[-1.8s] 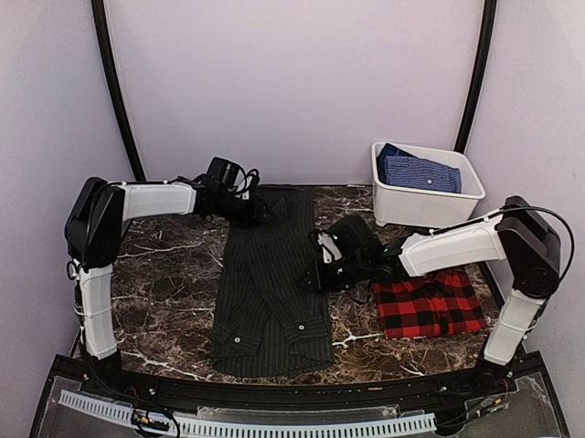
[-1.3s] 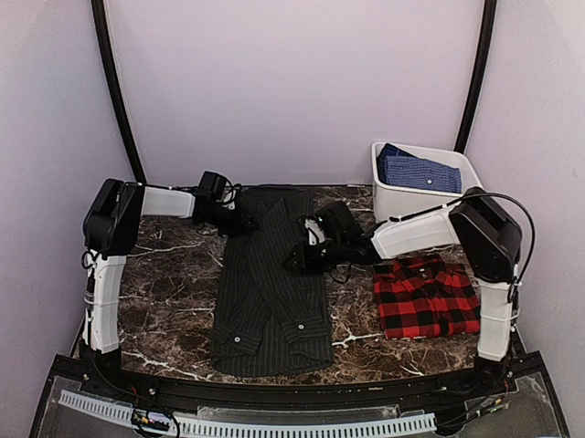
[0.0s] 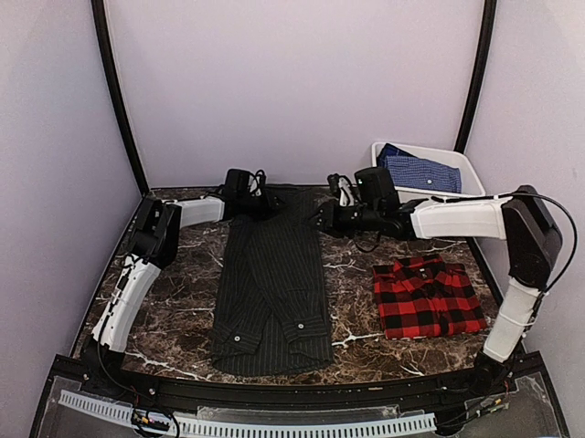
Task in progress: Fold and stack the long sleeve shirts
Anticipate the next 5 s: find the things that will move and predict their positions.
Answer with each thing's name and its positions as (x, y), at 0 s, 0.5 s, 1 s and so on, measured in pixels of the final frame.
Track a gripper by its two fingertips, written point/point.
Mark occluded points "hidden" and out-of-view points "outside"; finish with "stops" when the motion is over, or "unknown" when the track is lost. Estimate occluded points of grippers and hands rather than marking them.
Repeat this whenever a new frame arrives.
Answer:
robot's left gripper: (283, 211)/(288, 206) (277, 204)/(285, 197) (264, 239)/(270, 232) (262, 249)/(268, 241) (231, 256)/(239, 248) (207, 312)/(216, 307) (205, 323)/(212, 319) (215, 331)/(215, 330) (219, 336)/(220, 336) (208, 329)/(222, 324) (214, 338)/(226, 334)
robot's right gripper: (303, 222)/(310, 225) (311, 233)/(318, 235) (316, 239)/(323, 241) (320, 251)/(328, 253) (322, 287)/(332, 289) (331, 314)/(342, 315) (329, 316)/(340, 316) (325, 323)/(336, 324) (315, 327)/(326, 328) (319, 330)/(330, 332) (321, 333)/(330, 335)

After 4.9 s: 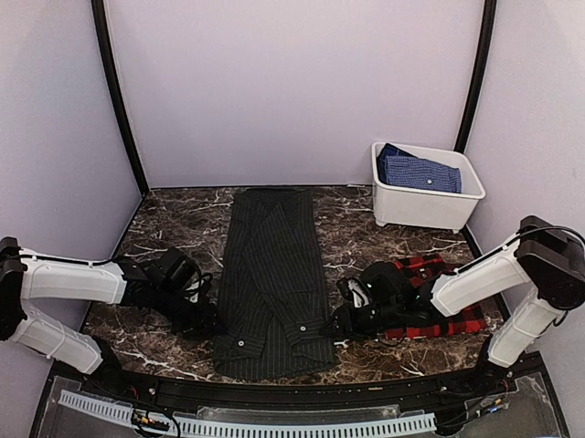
dark pinstriped long sleeve shirt: (273, 289) (273, 289) (272, 293) (271, 290) (270, 271) (270, 258) (270, 247) (272, 258) (274, 263) stops
robot's left gripper: (214, 337)/(227, 332) (216, 339)/(227, 335) (223, 346)/(224, 346) (219, 348)/(220, 348) (225, 303)/(226, 302) (234, 257)/(234, 256) (236, 268)/(236, 267) (227, 278)/(227, 278) (228, 272)/(228, 271) (230, 266)/(230, 265) (234, 267)/(234, 267)
robot's right gripper: (321, 333)/(330, 335) (321, 334)/(328, 336) (324, 337)/(324, 337) (325, 341)/(325, 341) (308, 301)/(308, 301) (299, 260)/(299, 260) (300, 266)/(300, 266) (309, 296)/(309, 296) (311, 287)/(311, 287) (314, 275)/(314, 275) (317, 276)/(317, 276)

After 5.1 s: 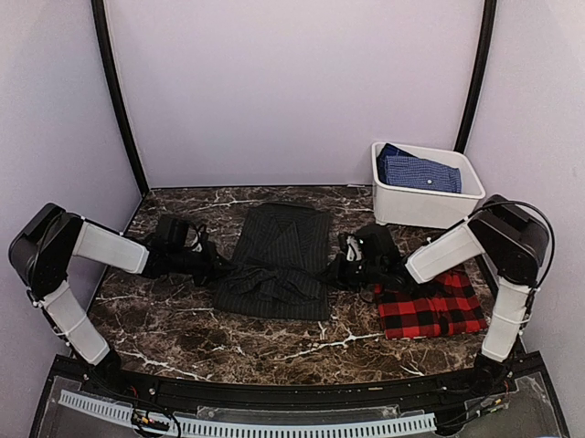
dark pinstriped long sleeve shirt: (278, 264) (279, 260) (278, 258) (278, 259) (281, 260) (283, 283) stops
robot's left gripper: (235, 268)/(235, 268) (227, 265)/(240, 249) (230, 250)/(241, 238) (223, 257)/(241, 243) (238, 271)/(253, 261) (231, 294)/(251, 283) (237, 283)/(248, 279) (252, 281)/(259, 278) (263, 275)/(269, 273) (261, 268)/(271, 265) (230, 280)/(243, 276)
robot's right gripper: (317, 276)/(318, 277) (312, 259)/(327, 265) (310, 257)/(327, 259) (314, 268)/(330, 270) (313, 278)/(322, 279) (325, 299)/(341, 296) (320, 279)/(335, 276) (320, 283)/(335, 280) (315, 283)/(329, 280) (312, 279)/(327, 275) (325, 293)/(340, 288)

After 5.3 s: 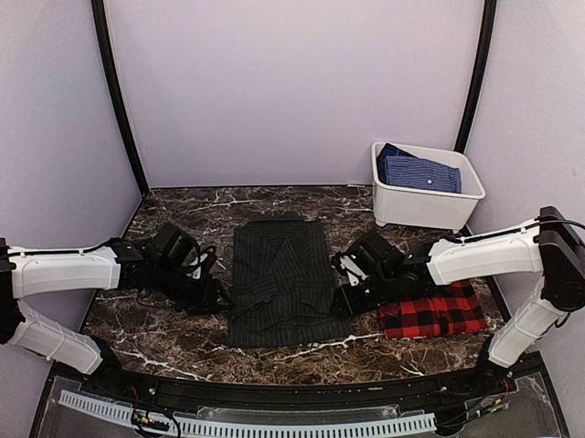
robot's left gripper: (220, 311)/(233, 307) (229, 317)/(240, 313) (234, 317)/(238, 316) (236, 293)/(236, 292) (236, 274)/(237, 273) (230, 258)/(244, 244) (228, 241)/(236, 235) (259, 261)/(264, 259) (261, 260)/(266, 257) (261, 254)/(270, 250) (249, 238)/(262, 233)
robot's right gripper: (331, 311)/(344, 308) (329, 313)/(338, 311) (330, 313)/(331, 313) (326, 287)/(326, 287) (325, 257)/(325, 257) (324, 242)/(338, 243) (278, 256)/(286, 255) (282, 261)/(290, 261) (283, 242)/(293, 241) (304, 265)/(313, 265) (312, 264)/(323, 265)

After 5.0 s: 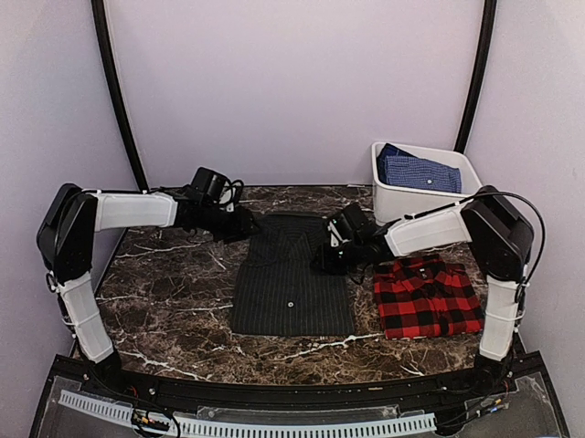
dark pinstriped long sleeve shirt: (292, 276) (292, 276) (292, 276) (292, 276) (292, 276) (292, 276) (292, 276) (294, 281) (298, 287) (297, 296) (295, 307)
robot's left gripper: (250, 236)/(262, 231) (246, 284)/(255, 281) (237, 325)/(245, 321) (227, 328)/(235, 324) (221, 329)/(230, 327) (226, 335)/(235, 333) (230, 334)/(239, 333) (237, 336)/(237, 336) (235, 343)/(235, 343) (253, 257)/(253, 257) (267, 248)/(267, 248)
robot's right gripper: (312, 265)/(323, 266) (314, 261)/(325, 262) (330, 324)/(340, 323) (343, 324)/(353, 324) (351, 332)/(359, 332) (348, 333)/(355, 333) (345, 333)/(352, 333) (349, 336)/(349, 336) (359, 338)/(359, 338) (349, 232)/(349, 232) (339, 238)/(339, 238)

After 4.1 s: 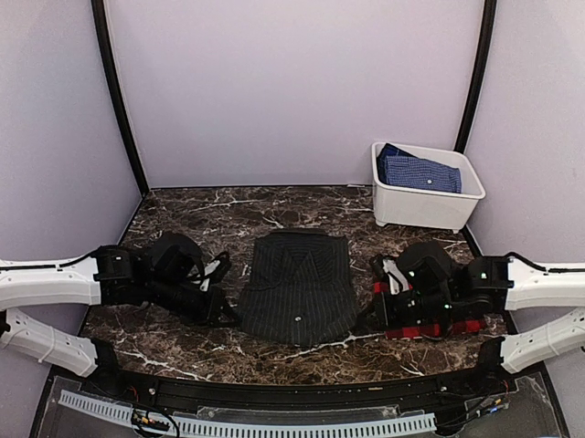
dark pinstriped long sleeve shirt: (299, 288) (296, 299) (294, 310) (292, 319) (298, 306) (305, 296) (305, 296) (302, 293) (291, 283) stops
robot's left gripper: (239, 322)/(239, 322) (262, 246)/(262, 245) (257, 267)/(258, 267) (237, 288)/(237, 287) (236, 269)/(236, 268) (237, 238)/(251, 228) (273, 260)/(279, 257) (276, 270)/(281, 268) (270, 263)/(275, 260) (258, 252)/(265, 247) (245, 243)/(255, 238)
robot's right gripper: (360, 318)/(360, 318) (347, 221)/(347, 221) (337, 262)/(337, 262) (342, 279)/(342, 279) (348, 264)/(348, 264) (341, 233)/(354, 235) (323, 255)/(329, 255) (314, 256)/(323, 256) (321, 257)/(328, 257) (328, 290)/(333, 290) (328, 284)/(335, 285)

